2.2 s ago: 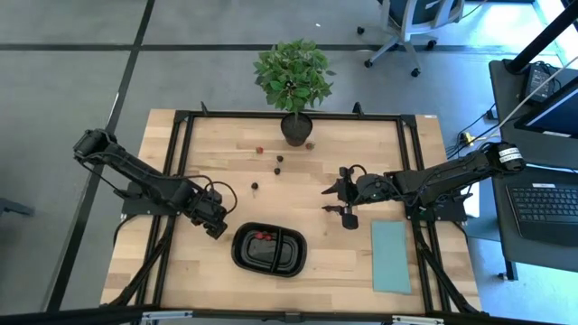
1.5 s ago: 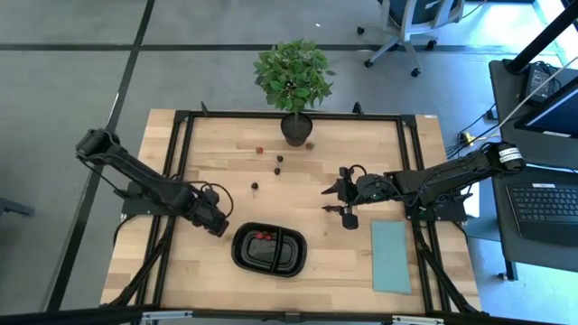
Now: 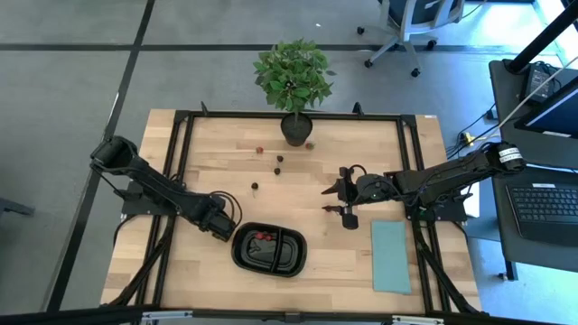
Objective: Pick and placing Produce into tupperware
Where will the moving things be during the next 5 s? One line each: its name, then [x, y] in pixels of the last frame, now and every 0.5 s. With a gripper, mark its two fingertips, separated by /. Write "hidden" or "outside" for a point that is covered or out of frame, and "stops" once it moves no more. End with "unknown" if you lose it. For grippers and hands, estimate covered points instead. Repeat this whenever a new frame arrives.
robot's left gripper: [206, 223]/[218, 229] [206, 225]/[215, 230] [208, 224]/[215, 229] [220, 221]/[225, 227] [234, 212]/[238, 219] [256, 222]/[257, 231] [254, 230]/[254, 239] [254, 230]/[254, 238] [255, 228]/[255, 237] [255, 226]/[255, 239] [259, 217]/[257, 232]

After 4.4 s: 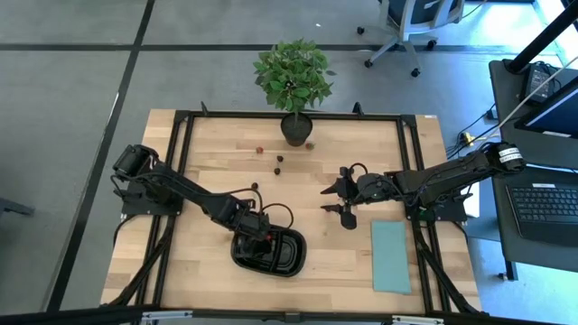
robot's left gripper: [255, 227]/[255, 239] [257, 222]/[256, 236] [264, 193]/[261, 208] [256, 181]/[254, 194] [254, 178]/[253, 190] stops
robot's right gripper: [321, 207]/[321, 194] [321, 207]/[321, 194] [327, 209]/[328, 197] [331, 192]/[337, 184] [345, 170]/[354, 165] [346, 168]/[355, 163] [346, 170]/[355, 165] [346, 172]/[355, 167] [346, 173]/[355, 167] stops

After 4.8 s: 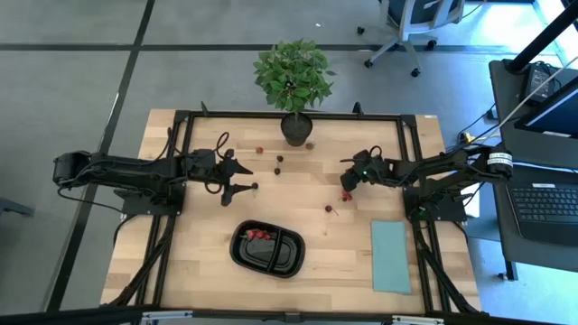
robot's right gripper: [347, 174]/[352, 170] [342, 174]/[346, 171] [306, 184]/[308, 179] [284, 235]/[283, 229] [286, 250]/[285, 243] [286, 250]/[285, 243] [286, 252]/[285, 239] [305, 225]/[307, 210] [325, 205]/[330, 193] [326, 207]/[330, 195] [325, 213]/[330, 202]

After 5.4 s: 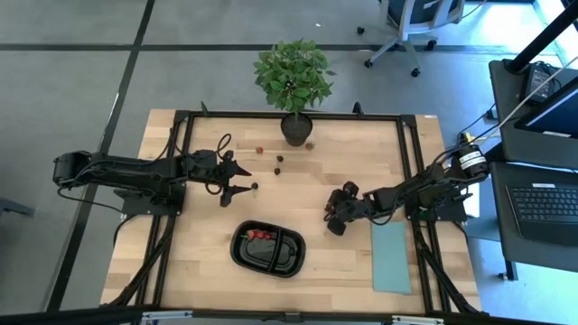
dark red cherry: [328, 209] [311, 209] [287, 218] [269, 235] [265, 241] [266, 243] stops
robot's right gripper: [326, 211]/[329, 204] [313, 211]/[314, 206] [278, 219]/[278, 214] [262, 244]/[260, 239] [264, 245]/[263, 241] [264, 245]/[262, 240] [264, 245]/[262, 239] [264, 245]/[262, 237] [265, 242]/[263, 229] [312, 204]/[319, 193] [344, 196]/[353, 188]

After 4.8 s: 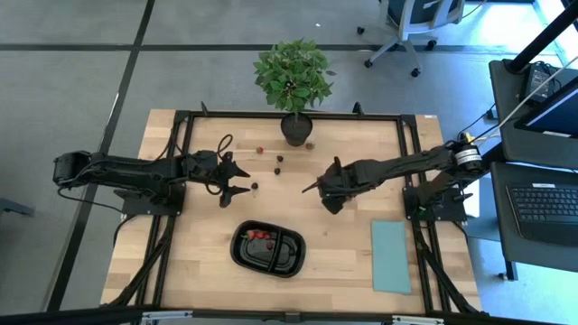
robot's right gripper: [337, 194]/[346, 184] [348, 199]/[357, 191] [347, 202]/[355, 194] [346, 202]/[352, 196] [347, 199]/[350, 196] [347, 199]/[350, 197] [313, 199]/[314, 196] [275, 213]/[275, 209] [269, 225]/[269, 222] [271, 234]/[271, 231] [268, 234]/[268, 230]

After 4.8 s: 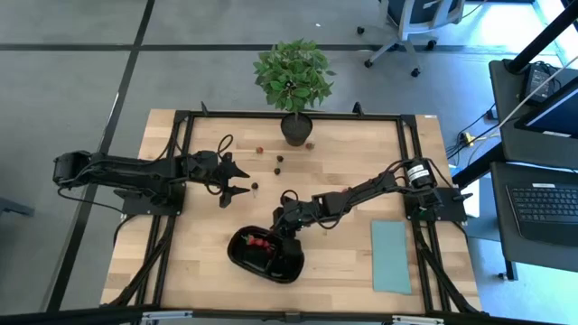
black divided food container: [266, 255] [265, 259] [265, 259] [265, 259] [265, 259] [265, 259] [269, 258] [277, 255] [282, 253] [288, 260] [295, 262]
red strawberry: [249, 240] [247, 245] [247, 245] [247, 245] [247, 245] [247, 245] [250, 246] [254, 249] [259, 248] [264, 257] [272, 265]
dark red cherry: [270, 250] [268, 253] [268, 253] [268, 253] [268, 253] [268, 253] [272, 251] [278, 247] [282, 244] [287, 250] [288, 251]
small red berry: hidden hidden [270, 245] [270, 245] [270, 246] [270, 247] [272, 245] [276, 242] [279, 239] [283, 245] [286, 248]
robot's right gripper: [271, 234]/[271, 231] [266, 240]/[266, 236] [269, 249]/[268, 245] [270, 250]/[268, 244] [274, 249]/[272, 243] [287, 255]/[285, 248] [290, 250]/[289, 243] [291, 241]/[291, 234] [293, 241]/[293, 235] [300, 249]/[301, 243] [296, 243]/[298, 237]

